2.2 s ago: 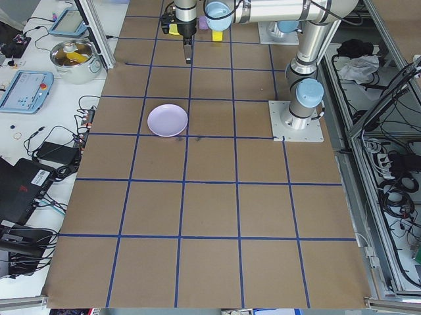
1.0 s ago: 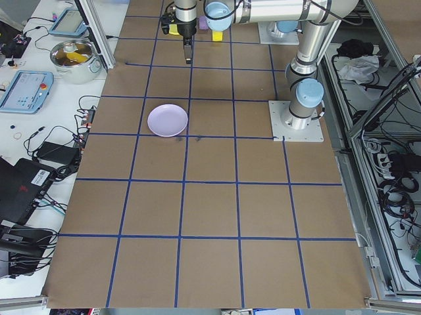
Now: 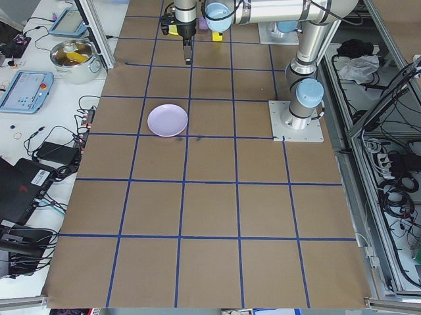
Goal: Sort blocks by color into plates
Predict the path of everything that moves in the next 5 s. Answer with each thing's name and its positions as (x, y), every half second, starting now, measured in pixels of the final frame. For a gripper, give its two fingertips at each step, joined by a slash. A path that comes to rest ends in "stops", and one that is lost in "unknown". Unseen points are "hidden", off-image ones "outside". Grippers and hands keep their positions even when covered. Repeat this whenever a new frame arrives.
purple block: (204, 23) (204, 23) (204, 23) (204, 23) (204, 23) (204, 23) (204, 25) (203, 29) (205, 46) (207, 69) (207, 75)
yellow block: (217, 35) hidden hidden hidden hidden hidden hidden hidden hidden hidden (173, 20)
robot's right gripper: (220, 35)/(220, 35) (205, 25)/(205, 25) (182, 19)/(182, 14) (176, 22)/(177, 14) (183, 19)/(183, 11) (201, 24)/(201, 21) (205, 24)/(204, 23) (204, 32)/(204, 30) (207, 57)/(207, 54) (208, 77)/(207, 67) (203, 67)/(202, 58)

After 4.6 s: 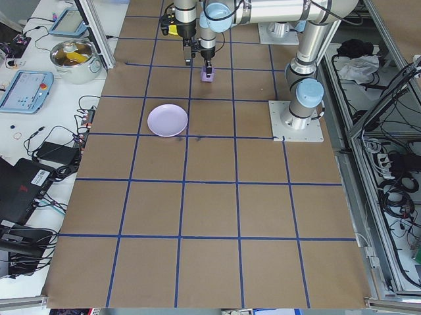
purple block: (207, 75) (207, 75) (207, 75) (207, 75) (207, 75) (207, 75) (207, 75) (198, 77) (189, 79) (180, 82) (173, 99)
robot's left gripper: (188, 64)/(188, 52) (190, 67)/(189, 54) (200, 64)/(197, 51) (211, 65)/(207, 52) (211, 69)/(208, 57) (210, 75)/(207, 64) (208, 79)/(206, 72) (206, 77)/(206, 77) (202, 74)/(202, 74) (179, 82)/(179, 82) (168, 109)/(168, 101)
robot's right gripper: (208, 77)/(207, 68) (200, 60)/(200, 50) (196, 24)/(198, 15) (198, 7)/outside (199, 3)/outside (201, 1)/outside (202, 0)/outside (202, 0)/outside (203, 2)/outside stops

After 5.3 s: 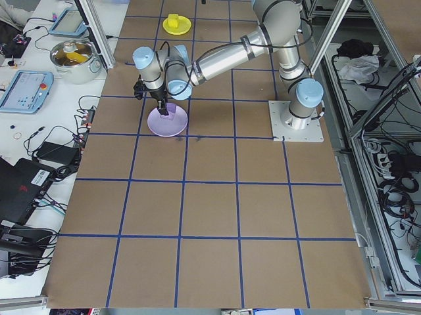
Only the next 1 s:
purple block: (168, 111) (163, 116) (159, 119)
robot's left gripper: (166, 117)/(167, 103) (165, 110)/(166, 96) (171, 78)/(171, 64)

